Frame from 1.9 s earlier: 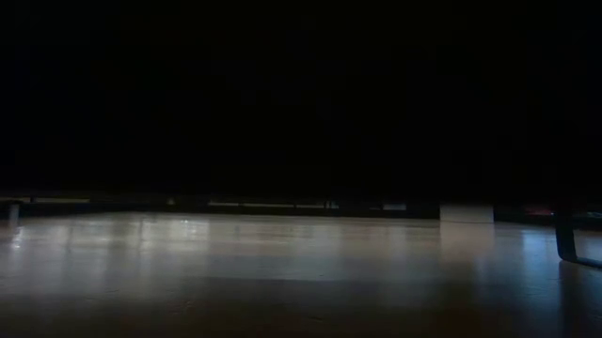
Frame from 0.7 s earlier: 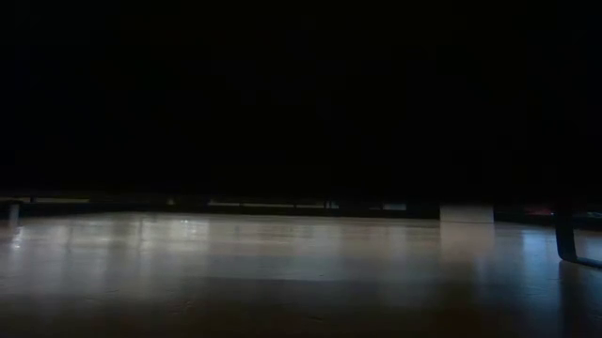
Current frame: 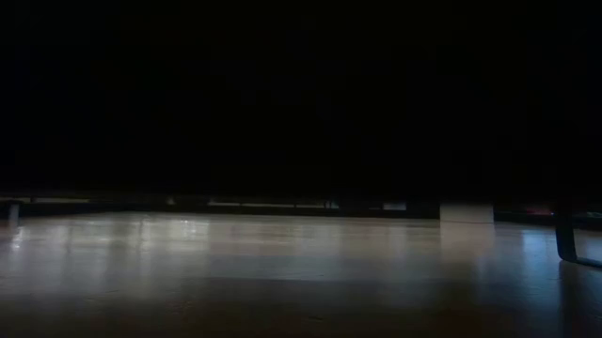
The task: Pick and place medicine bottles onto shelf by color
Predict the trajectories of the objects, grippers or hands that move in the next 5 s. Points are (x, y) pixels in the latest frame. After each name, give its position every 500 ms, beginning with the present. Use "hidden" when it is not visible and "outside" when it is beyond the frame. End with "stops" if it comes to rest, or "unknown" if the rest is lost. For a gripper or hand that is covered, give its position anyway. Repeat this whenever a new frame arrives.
pink medicine bottle: hidden hidden hidden hidden hidden hidden hidden hidden (377, 192) hidden (310, 192)

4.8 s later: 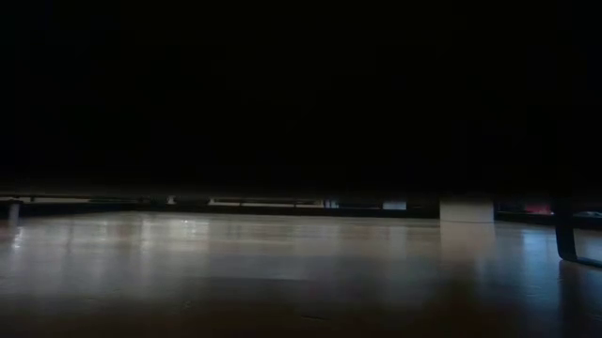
pink medicine bottle: hidden (310, 195) (309, 208) (303, 209) stops

